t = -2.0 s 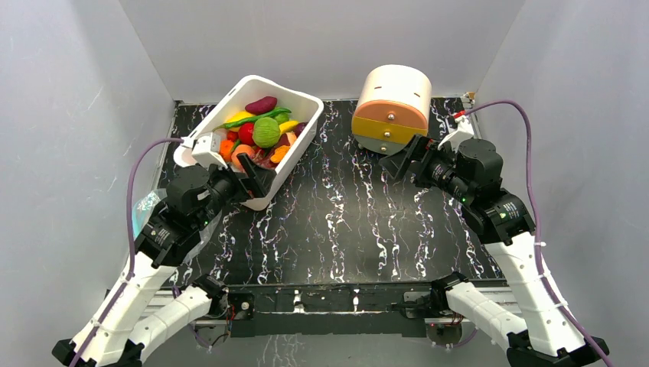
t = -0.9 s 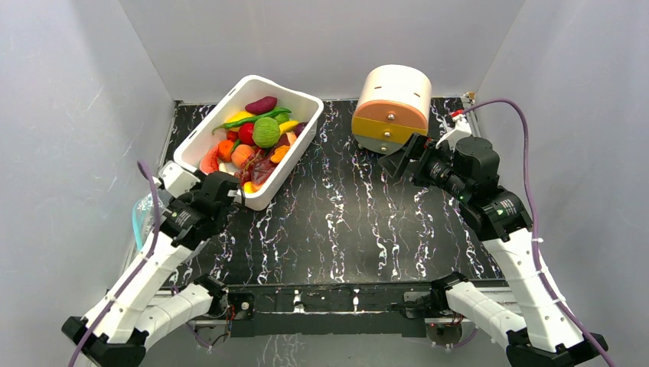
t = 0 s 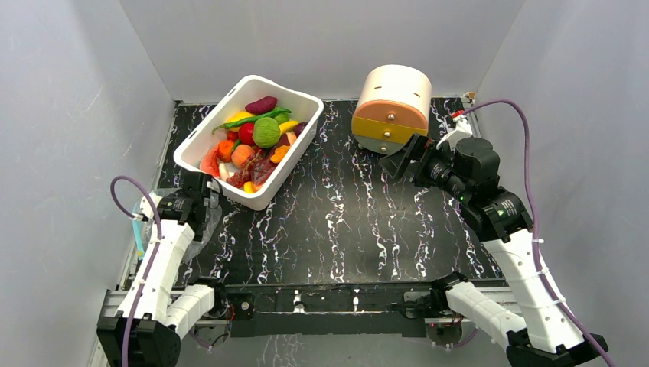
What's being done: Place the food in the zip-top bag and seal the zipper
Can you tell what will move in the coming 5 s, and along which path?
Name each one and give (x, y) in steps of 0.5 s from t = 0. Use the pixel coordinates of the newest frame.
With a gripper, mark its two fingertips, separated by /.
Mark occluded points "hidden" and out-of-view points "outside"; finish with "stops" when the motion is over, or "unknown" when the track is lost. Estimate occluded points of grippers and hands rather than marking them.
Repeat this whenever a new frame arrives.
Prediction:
clear zip-top bag with blue zipper: (177, 224) (177, 224) (177, 224) (177, 224) (178, 222) (178, 222) (178, 220) (179, 220) (180, 220) (172, 205) (169, 175)
robot's left gripper: (193, 230)/(197, 214) (200, 240)/(201, 223) (198, 238)/(199, 222) (197, 234)/(197, 234) (181, 227)/(181, 225) (184, 235)/(183, 214) (184, 257)/(178, 233) (193, 257)/(189, 237) (194, 248)/(194, 248) (178, 229)/(178, 229) (174, 183)/(174, 183)

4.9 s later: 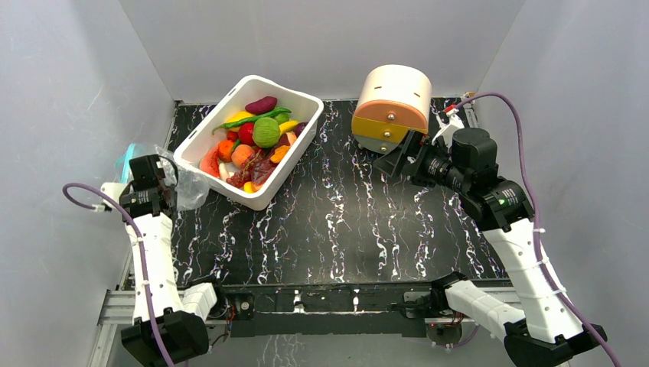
clear zip-top bag with blue zipper: (164, 178) (208, 151) (277, 138) (322, 163) (344, 180) (343, 184) (340, 185) (342, 182) (352, 190) (364, 197) (366, 198)
robot's left gripper: (167, 203)/(167, 203) (209, 158)/(209, 158) (274, 157)/(274, 157) (306, 185)/(306, 185) (309, 189)/(309, 189) (306, 189)/(306, 189) (303, 185)/(303, 185) (303, 179)/(303, 179) (296, 179)/(308, 192) (297, 165)/(313, 182) (320, 178)/(333, 182)
robot's right gripper: (376, 163)/(399, 168) (379, 162)/(404, 167) (379, 161)/(404, 166) (376, 150)/(389, 164) (374, 167)/(379, 185) (386, 166)/(389, 185) (385, 181)/(388, 195) (377, 192)/(380, 203) (377, 193)/(377, 193) (399, 177)/(399, 177) (386, 186)/(386, 186)

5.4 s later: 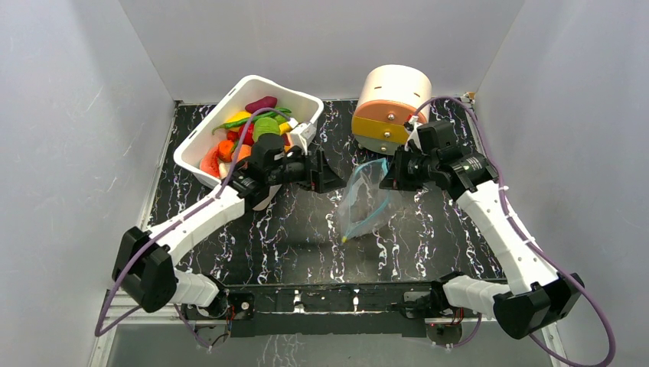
clear zip-top bag with blue zipper: (367, 199) (354, 192) (346, 185) (347, 179) (352, 182) (364, 194) (375, 201) (382, 206) (373, 205) (366, 204) (365, 206)
robot's left gripper: (331, 179)/(345, 183) (341, 176)/(345, 178) (337, 173)/(337, 173) (335, 164)/(335, 164) (329, 169)/(329, 169) (323, 179)/(333, 180) (312, 172)/(335, 177) (285, 171)/(313, 175) (248, 158)/(278, 155) (248, 129)/(275, 127) (252, 129)/(278, 128)
robot's right gripper: (381, 185)/(381, 185) (372, 177)/(372, 177) (359, 169)/(368, 173) (362, 182)/(370, 188) (382, 176)/(382, 176) (386, 183)/(386, 183) (408, 180)/(408, 180) (401, 192)/(401, 192) (379, 193)/(379, 193) (374, 195)/(374, 195) (375, 196)/(375, 196)

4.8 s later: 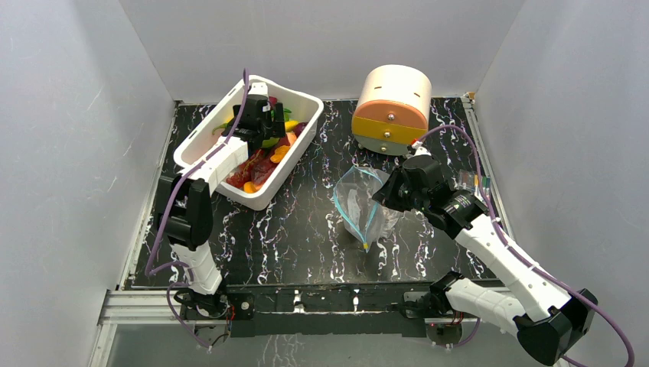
clear zip-top bag with blue zipper: (365, 205) (365, 207) (368, 208) (367, 208) (365, 205) (364, 203) (361, 203) (355, 206) (357, 219) (355, 216) (351, 210)
green cabbage: (266, 132) (266, 133) (267, 138) (279, 139) (297, 151) (321, 172) (342, 188) (340, 190) (336, 194) (341, 201) (358, 219)
robot's left gripper: (251, 128)/(278, 127) (262, 128)/(273, 128) (260, 131)/(273, 132) (267, 132)/(279, 132) (291, 143)/(301, 143) (322, 168)/(328, 169) (336, 183)/(342, 184) (335, 185)/(343, 186) (328, 191)/(338, 191) (326, 192)/(343, 191) (322, 181)/(342, 184)
robot's right gripper: (375, 196)/(375, 196) (376, 199)/(376, 199) (380, 200)/(380, 200) (379, 201)/(379, 201) (376, 196)/(376, 196) (369, 192)/(369, 192) (363, 188)/(363, 188) (361, 190)/(361, 190) stops

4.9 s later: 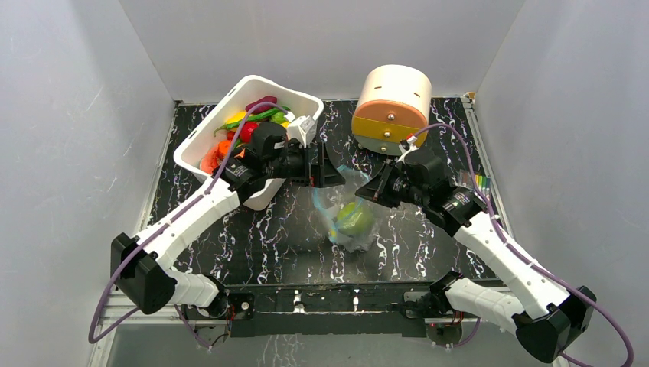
clear zip-top bag with blue zipper: (349, 210) (358, 211) (356, 210) (354, 210) (354, 206) (359, 205) stops
green cabbage: (354, 219) (370, 218) (366, 219) (362, 220) (365, 218) (370, 219) stops
robot's left gripper: (324, 179)/(344, 181) (311, 182)/(330, 187) (315, 197)/(325, 198) (328, 197)/(328, 197) (335, 179)/(335, 179) (335, 185)/(336, 185) (320, 191)/(335, 192) (298, 175)/(323, 179) (267, 157)/(286, 158) (248, 162)/(262, 160) (249, 167)/(260, 165)
robot's right gripper: (357, 192)/(357, 192) (358, 191)/(358, 191) (359, 191)/(359, 191) (360, 190)/(360, 190) (374, 197)/(374, 197) (379, 180)/(379, 180) (377, 195)/(377, 195) stops

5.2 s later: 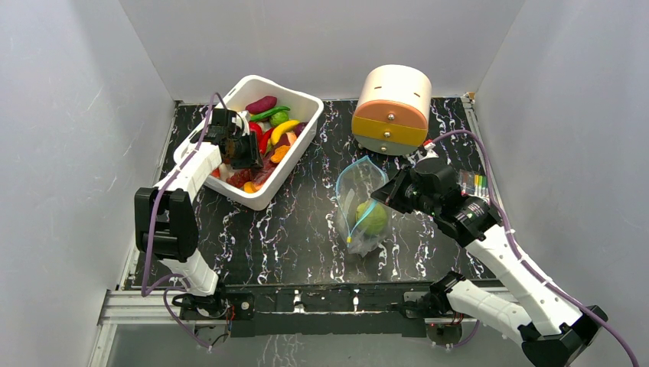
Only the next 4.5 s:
clear zip-top bag with blue zipper: (363, 205) (363, 205) (363, 205) (363, 205) (363, 205) (365, 197) (367, 188) (379, 187) (380, 195) (370, 197)
green cabbage: (371, 218) (371, 218) (371, 218) (371, 218) (371, 218) (375, 209) (379, 199) (390, 190) (391, 200) (379, 201)
dark red steak with orange rind: (266, 165) (266, 165) (270, 162) (274, 159) (268, 154) (276, 150) (284, 148) (309, 167) (326, 194) (334, 199)
robot's left gripper: (254, 166)/(262, 165) (256, 169)/(263, 168) (262, 168)/(262, 168) (261, 165)/(261, 165) (254, 156)/(254, 156) (252, 144)/(252, 144) (263, 151)/(263, 151) (289, 176)/(289, 176) (303, 196)/(303, 196) (310, 195)/(310, 195)
robot's right gripper: (373, 194)/(373, 194) (373, 195)/(373, 195) (373, 195)/(373, 195) (372, 195)/(372, 195) (372, 195)/(372, 195) (373, 191)/(373, 191) (385, 174)/(385, 174) (401, 171)/(401, 171) (393, 176)/(393, 176) (381, 180)/(381, 180)

